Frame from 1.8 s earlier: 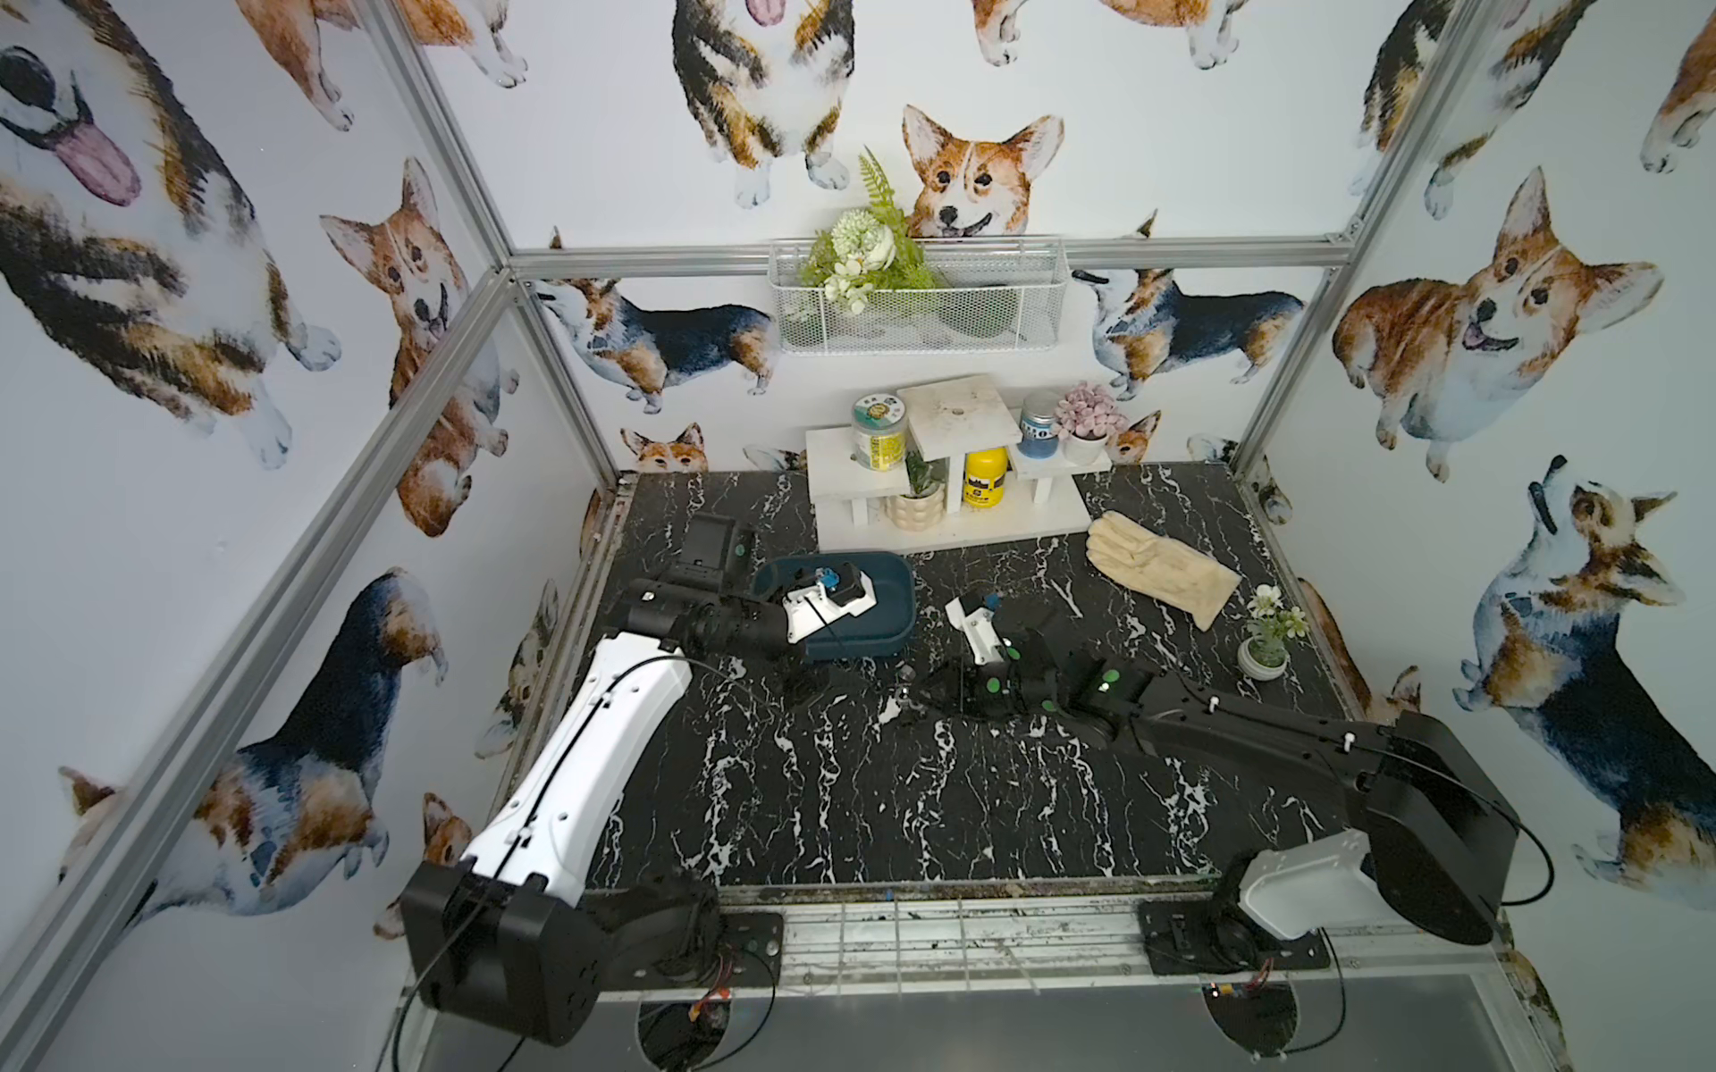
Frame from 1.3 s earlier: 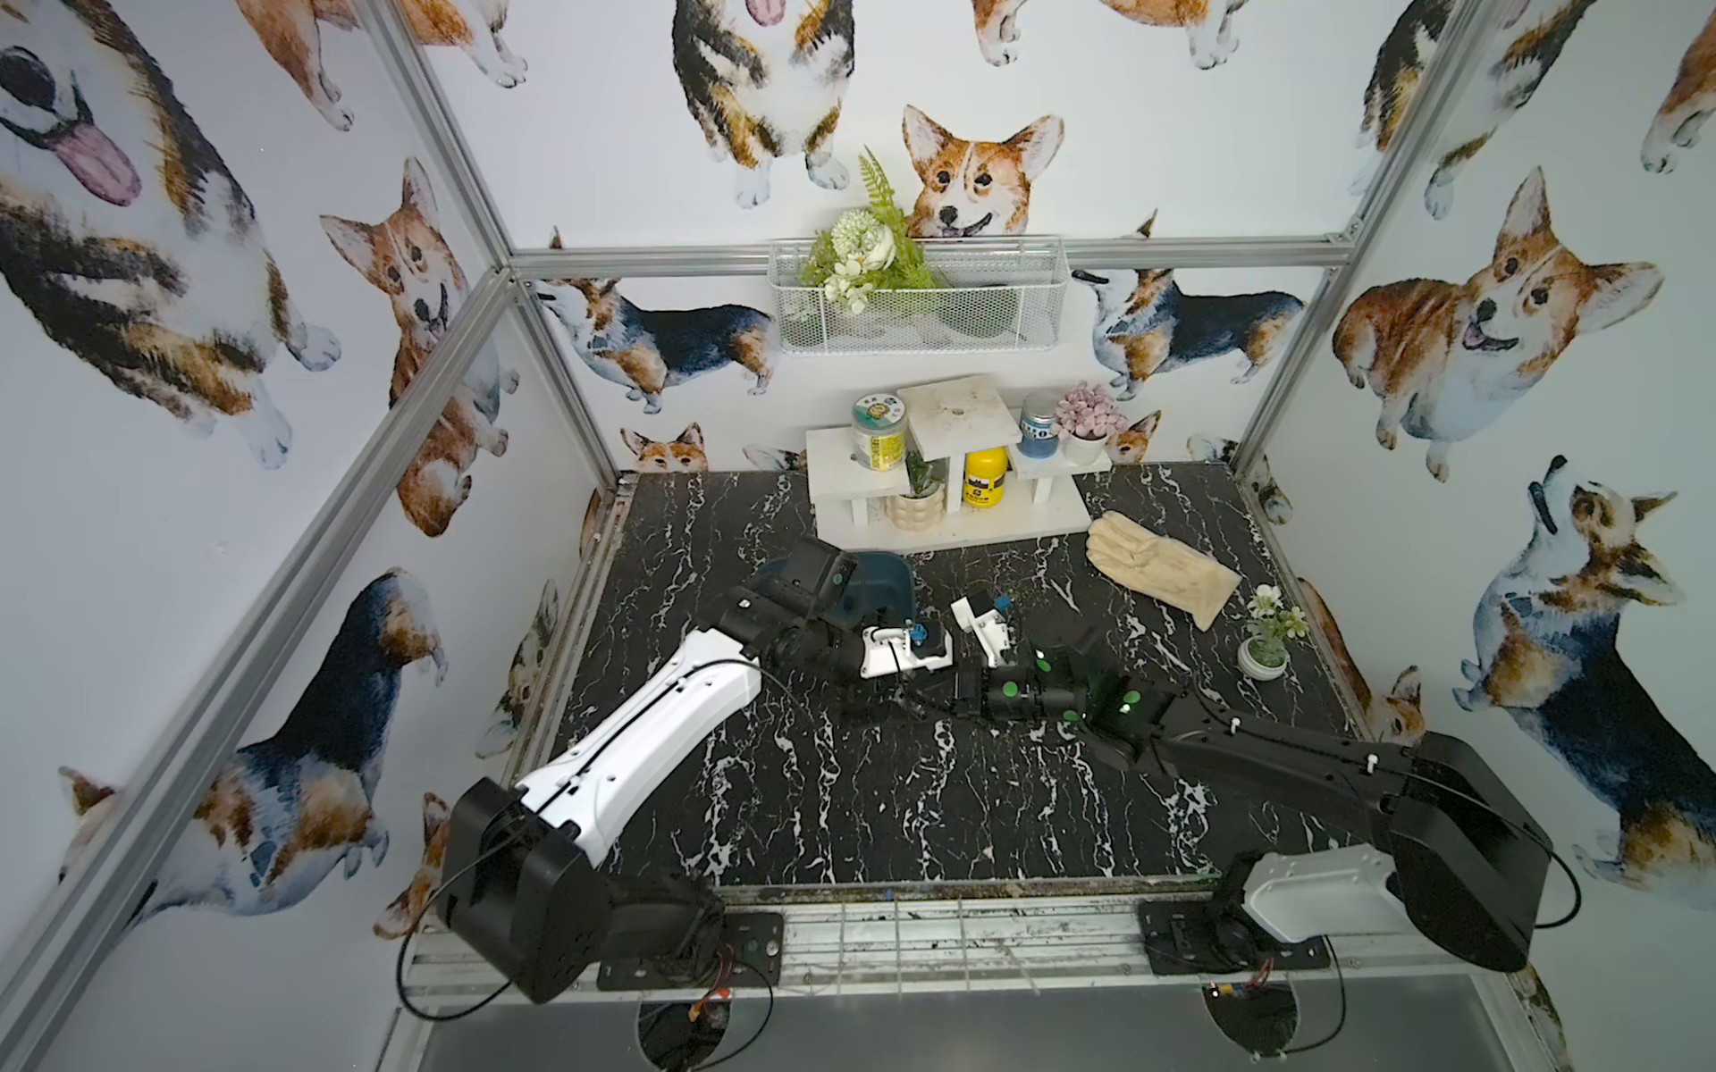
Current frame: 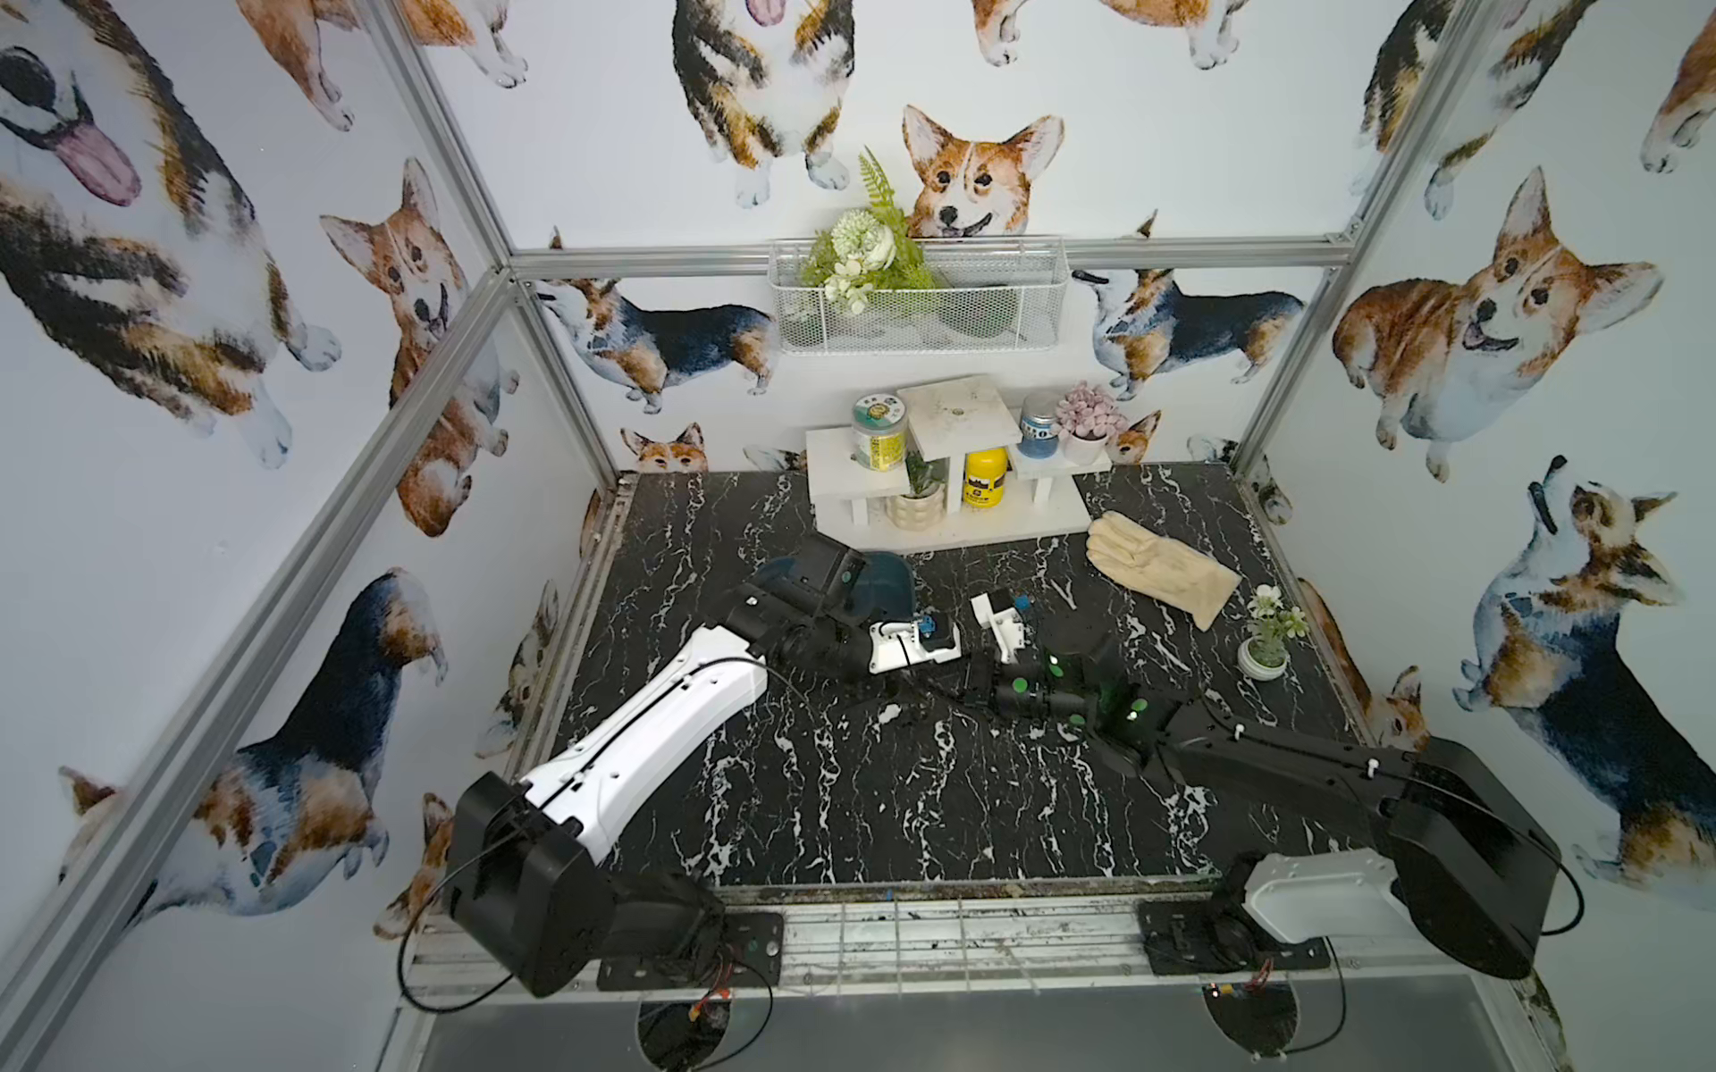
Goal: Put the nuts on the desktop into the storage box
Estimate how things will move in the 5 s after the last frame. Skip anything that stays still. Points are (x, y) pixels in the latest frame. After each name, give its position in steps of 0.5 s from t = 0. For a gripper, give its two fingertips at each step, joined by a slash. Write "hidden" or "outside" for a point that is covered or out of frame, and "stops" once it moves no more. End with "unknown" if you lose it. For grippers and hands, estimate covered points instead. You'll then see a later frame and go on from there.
small silver nut: (914, 678) (922, 670) (920, 666) (909, 662) hidden hidden hidden hidden hidden hidden (893, 592)
left gripper: (912, 686)/(917, 675) (920, 675)/(925, 665) (917, 671)/(922, 660) (897, 661)/(903, 651) (877, 635)/(883, 627) (873, 603)/(881, 596) (879, 599)/(888, 594) (886, 602)/(896, 595) (883, 599)/(898, 590) (858, 624)/(877, 610) (812, 698)/(835, 678)
right gripper: (914, 673)/(914, 683) (922, 665)/(922, 675) (929, 657)/(922, 675) (933, 650)/(925, 672) (931, 647)/(924, 669) (926, 651)/(921, 677) (941, 654)/(936, 681) (949, 661)/(943, 688) (944, 674)/(942, 702) (920, 708)/(930, 732) (900, 729)/(923, 745)

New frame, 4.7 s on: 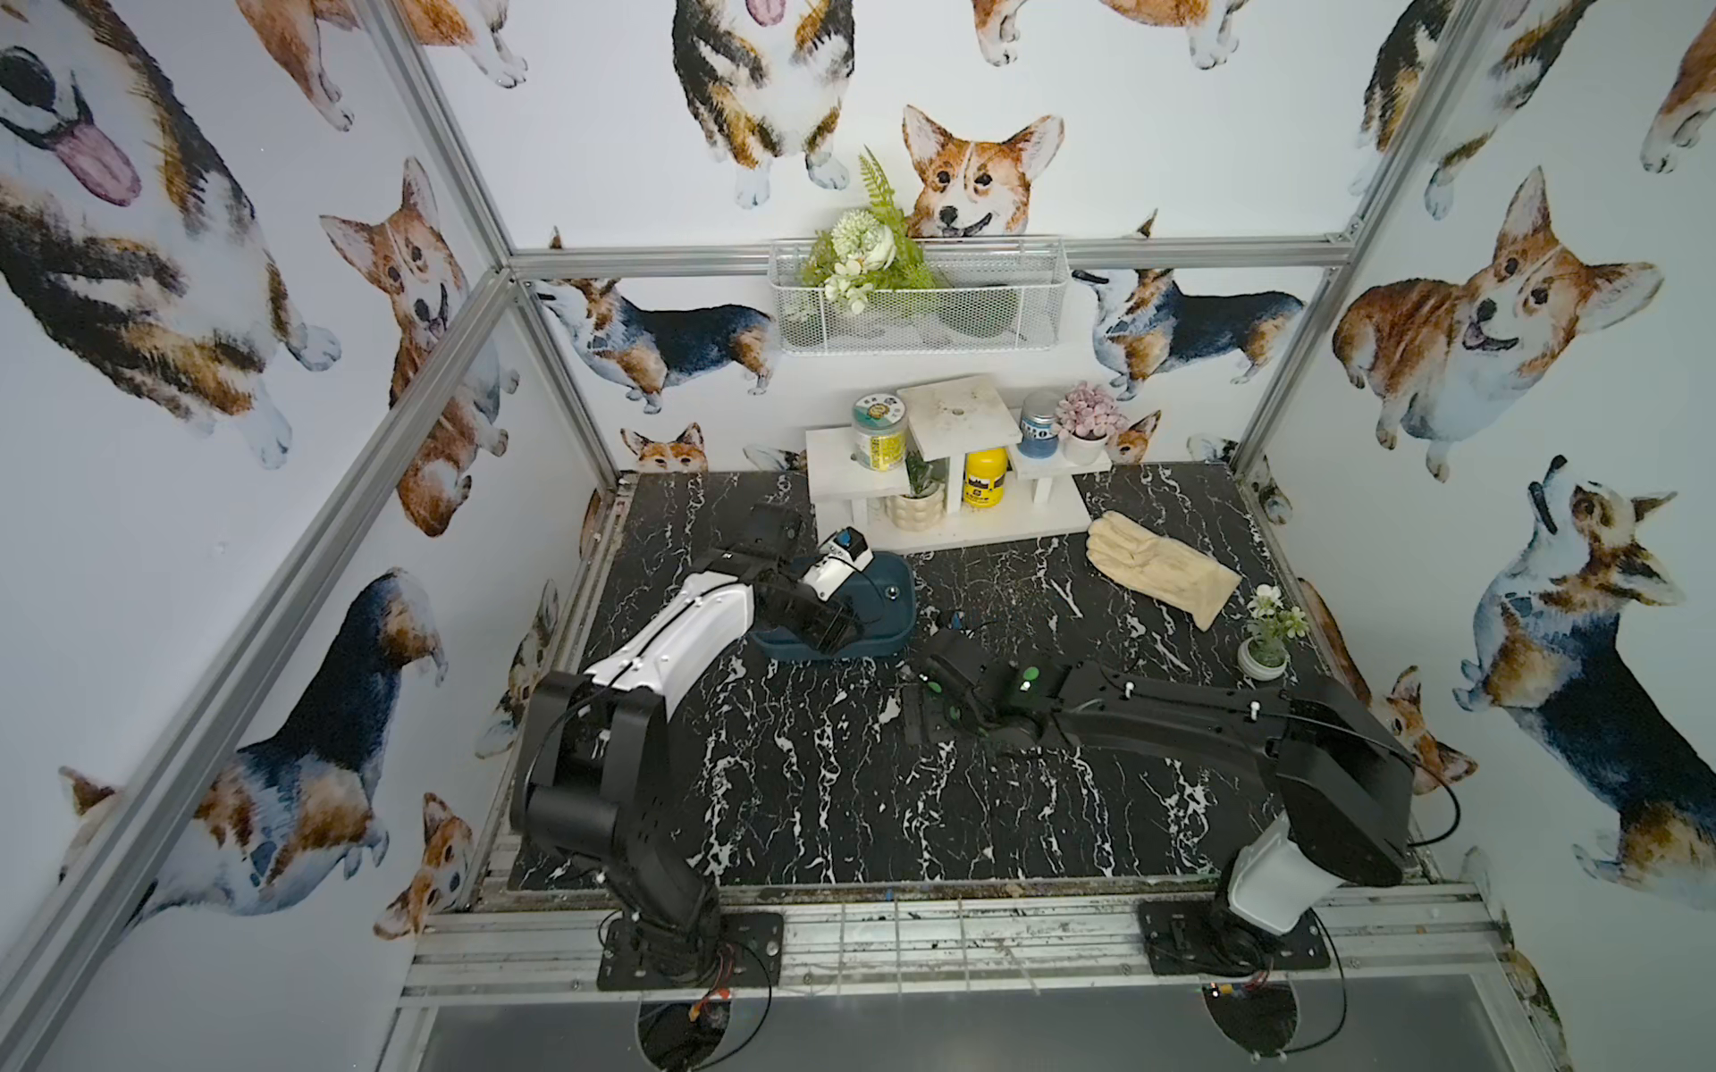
left gripper: (839, 651)/(861, 632) (794, 729)/(818, 708) (767, 764)/(794, 742) (765, 770)/(792, 748) (764, 772)/(791, 750) (764, 772)/(791, 750) (764, 772)/(791, 750) (764, 772)/(791, 750) (764, 772)/(791, 750) (768, 774)/(795, 753) (789, 757)/(816, 738)

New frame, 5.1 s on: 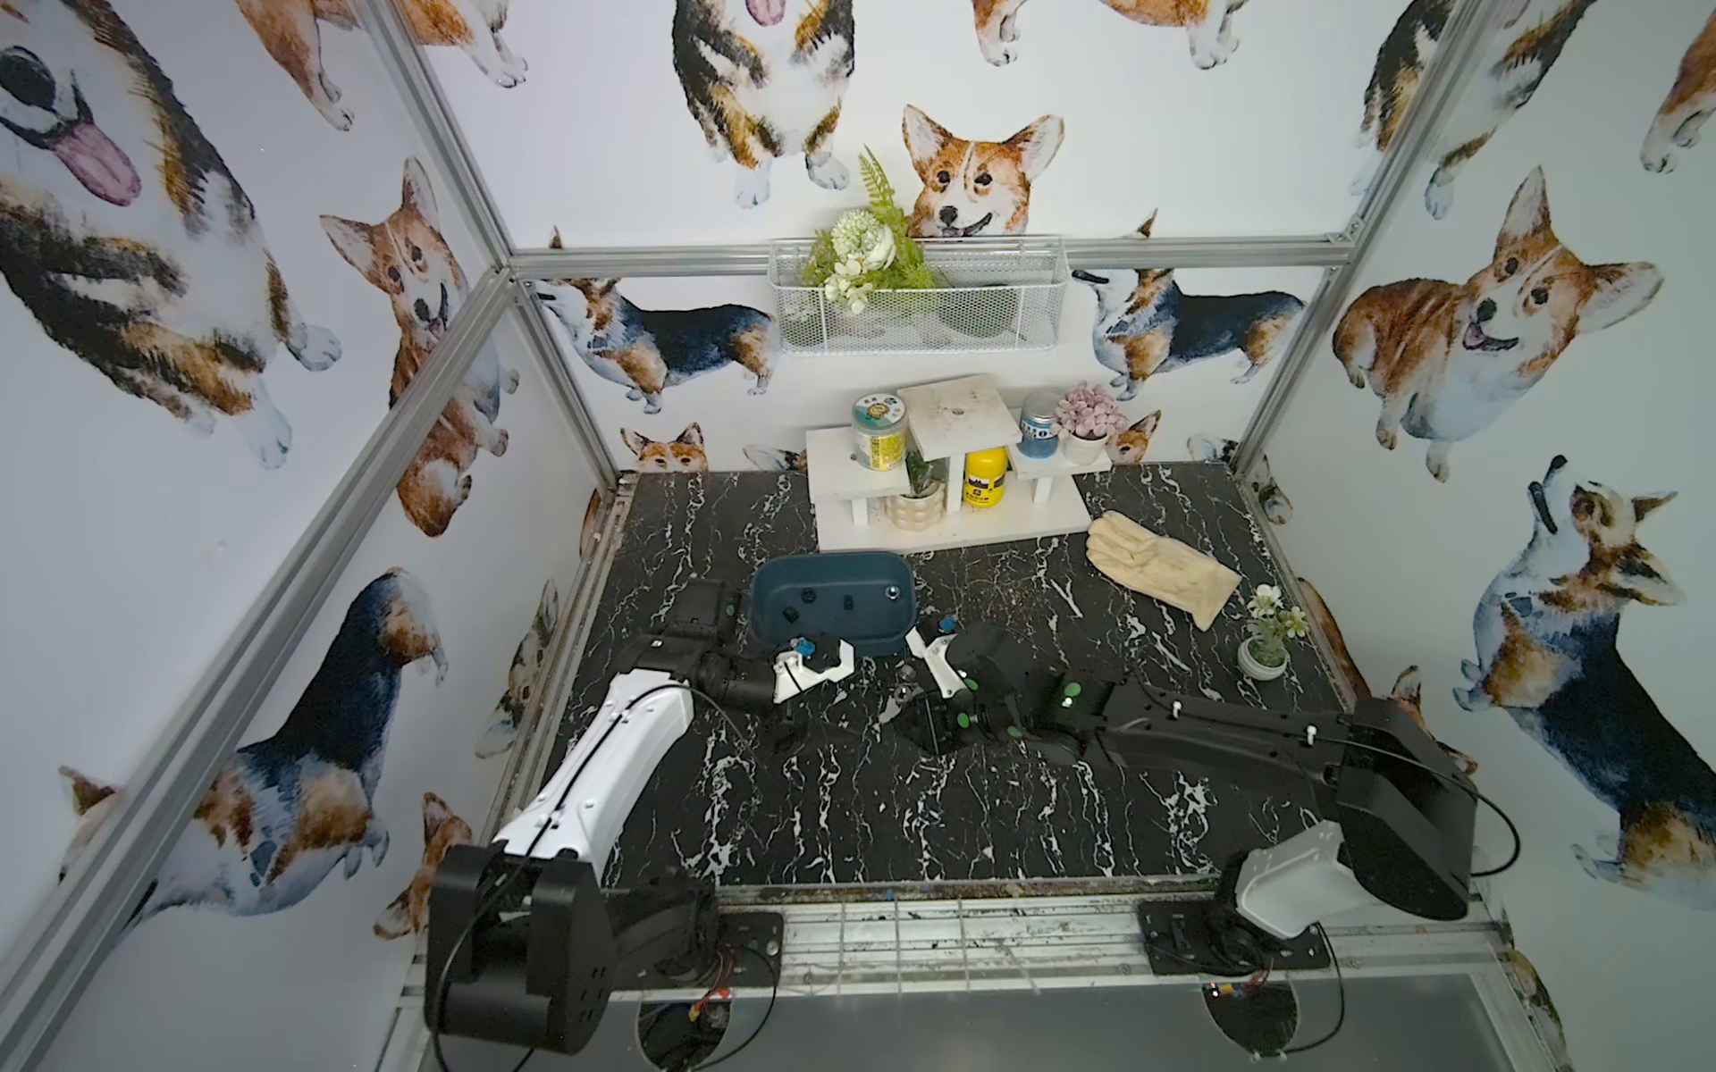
small black nut: (898, 732) (889, 723) (888, 721) (888, 721) (890, 723) (890, 725) (890, 731) (885, 726) (873, 710) (862, 668) hidden
left gripper: (794, 753)/(820, 734) (836, 737)/(854, 719) (862, 734)/(876, 716) (873, 732)/(884, 716) (881, 732)/(889, 718) (885, 731)/(890, 720) (885, 736)/(890, 726) (882, 731)/(888, 720) (870, 715)/(876, 704) (859, 673)/(865, 663) (858, 614)/(866, 606)
right gripper: (896, 726)/(901, 737) (889, 717)/(890, 728) (888, 716)/(888, 726) (888, 716)/(888, 726) (890, 718)/(890, 728) (890, 720)/(891, 731) (891, 724)/(894, 737) (896, 712)/(898, 734) (896, 694)/(898, 718) (907, 675)/(908, 699) (930, 665)/(930, 691)

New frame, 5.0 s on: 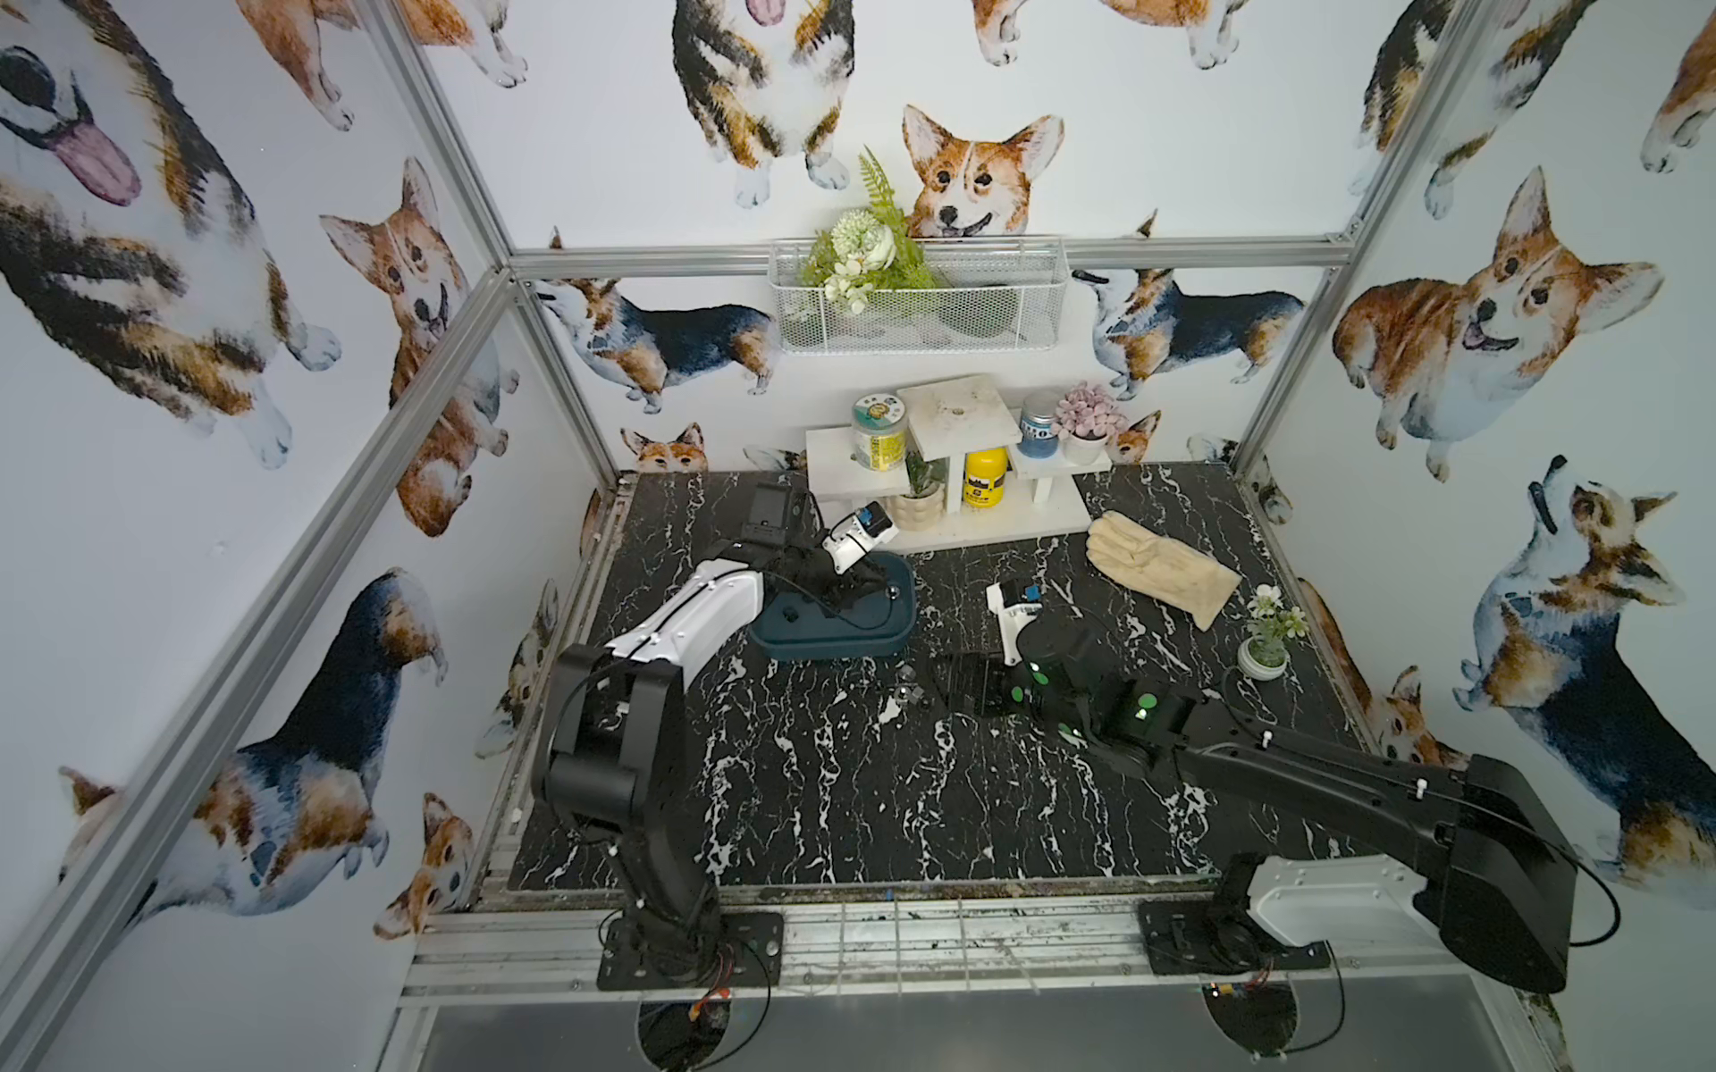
left gripper: (858, 614)/(866, 606) (861, 598)/(869, 592) (863, 603)/(871, 598) (859, 604)/(873, 594) (850, 606)/(866, 592) (780, 646)/(802, 624) (754, 718)/(778, 697) (753, 742)/(778, 720) (750, 750)/(777, 728) (747, 746)/(773, 725) (737, 721)/(764, 700)
right gripper: (930, 665)/(930, 691) (925, 657)/(925, 686) (914, 665)/(920, 694) (921, 667)/(928, 696) (925, 683)/(933, 713) (901, 697)/(922, 713) (888, 697)/(912, 708) (896, 694)/(915, 701) (899, 695)/(911, 700) stops

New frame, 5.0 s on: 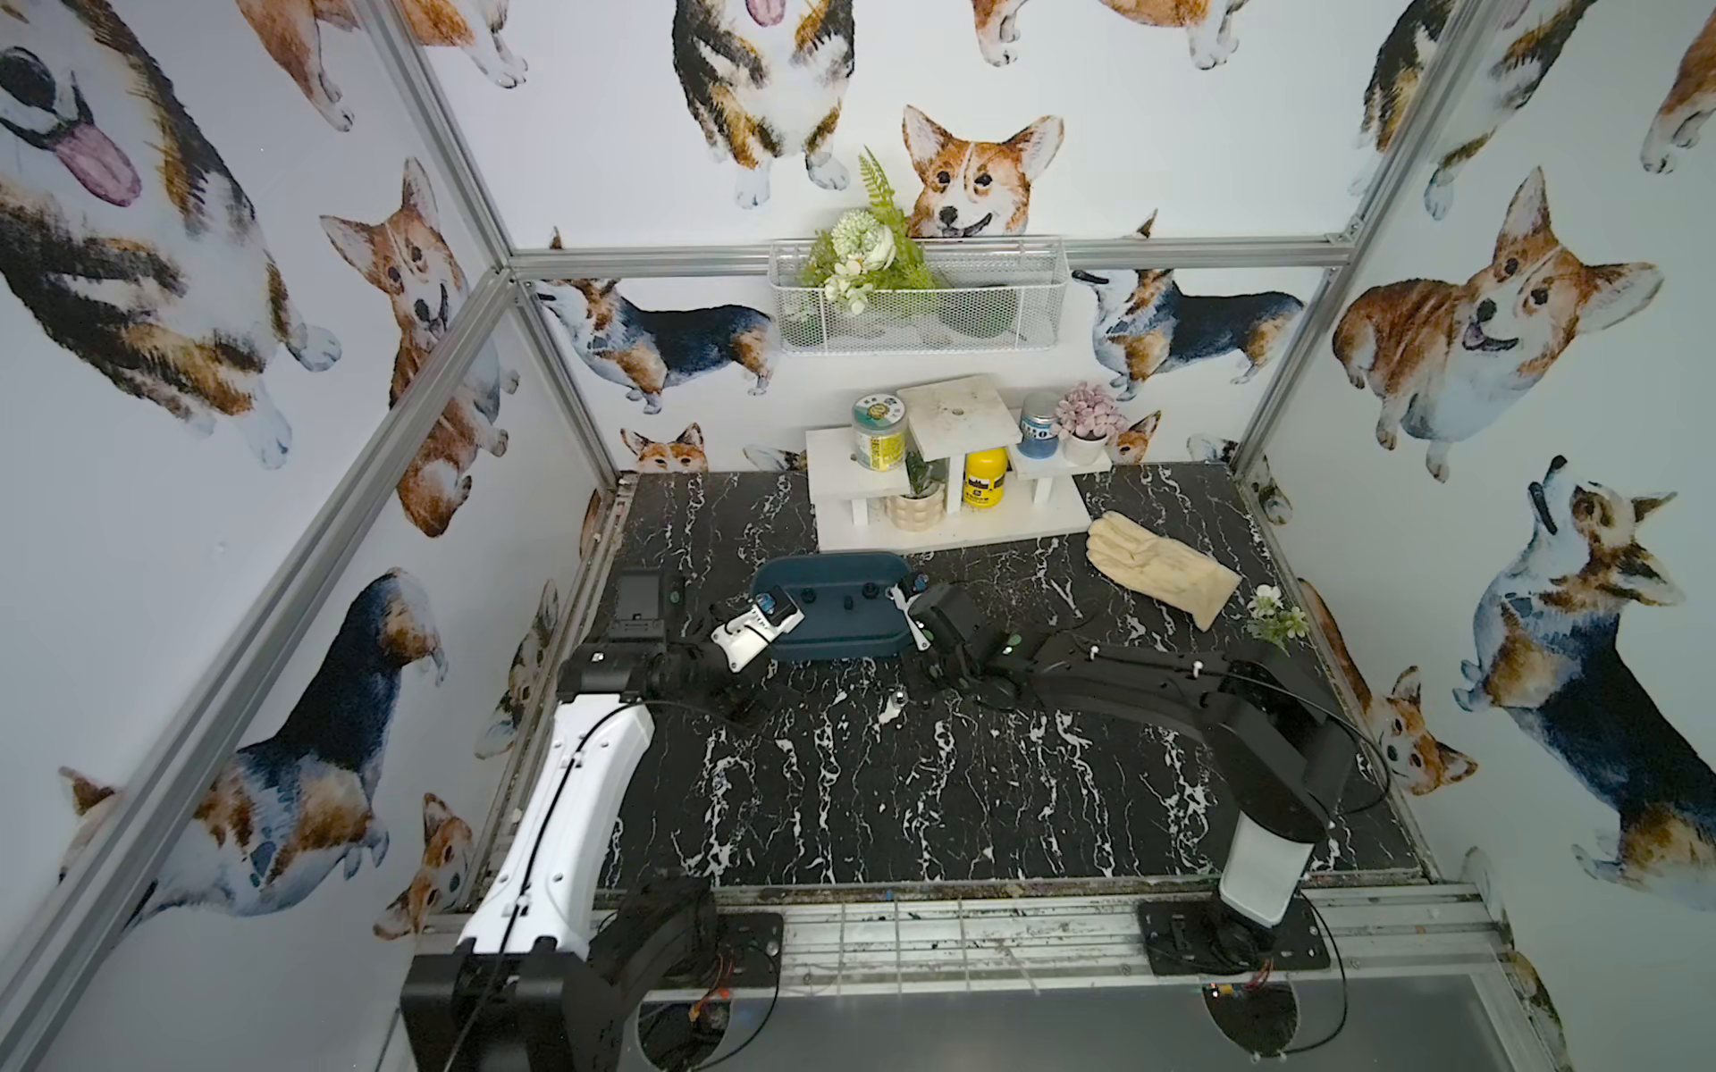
left gripper: (737, 721)/(764, 699) (798, 717)/(827, 695) (885, 728)/(904, 707) (914, 710)/(924, 695) (910, 699)/(916, 688) (890, 680)/(896, 670) (850, 639)/(858, 631) (817, 618)/(825, 610) (802, 603)/(810, 598) (810, 603)/(818, 598) (818, 606)/(831, 598)

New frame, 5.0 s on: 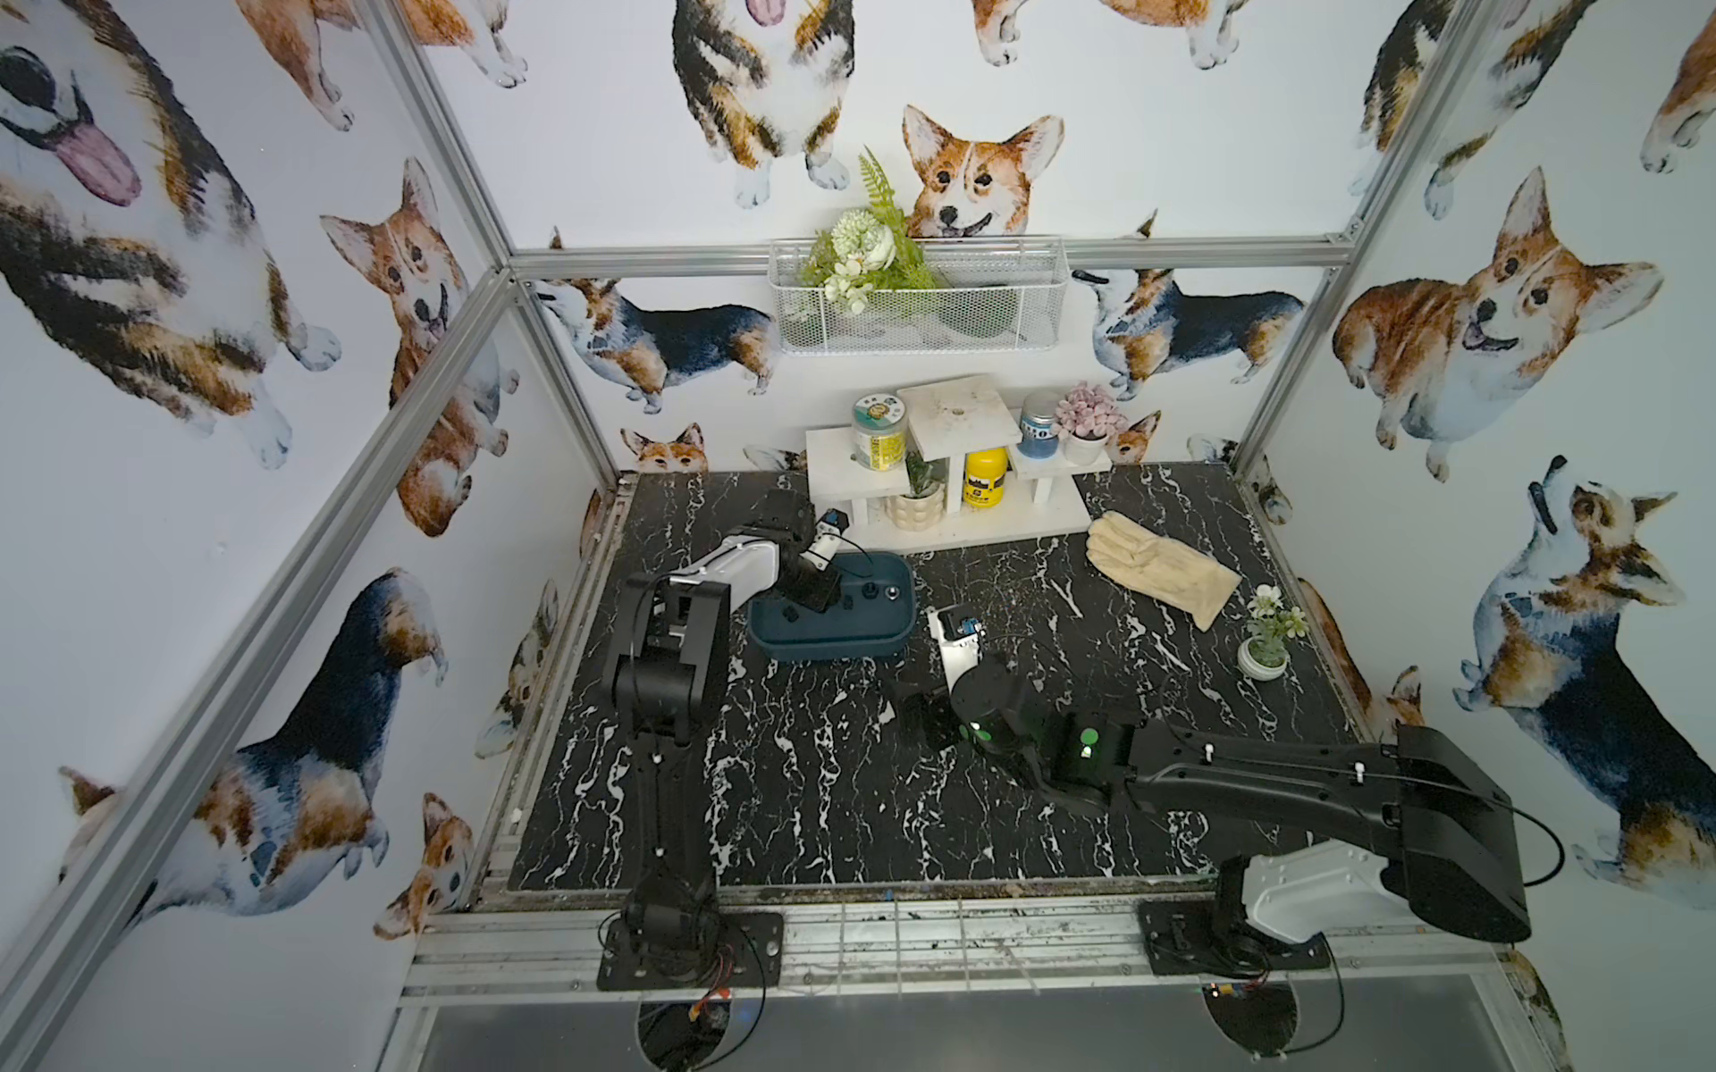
left gripper: (818, 606)/(831, 598) (810, 603)/(826, 592) (788, 657)/(812, 635) (769, 734)/(794, 713) (763, 748)/(789, 726) (767, 742)/(796, 721) (775, 732)/(804, 710) (823, 716)/(850, 694) (874, 710)/(888, 694) (876, 698)/(887, 683) (878, 685)/(886, 673)

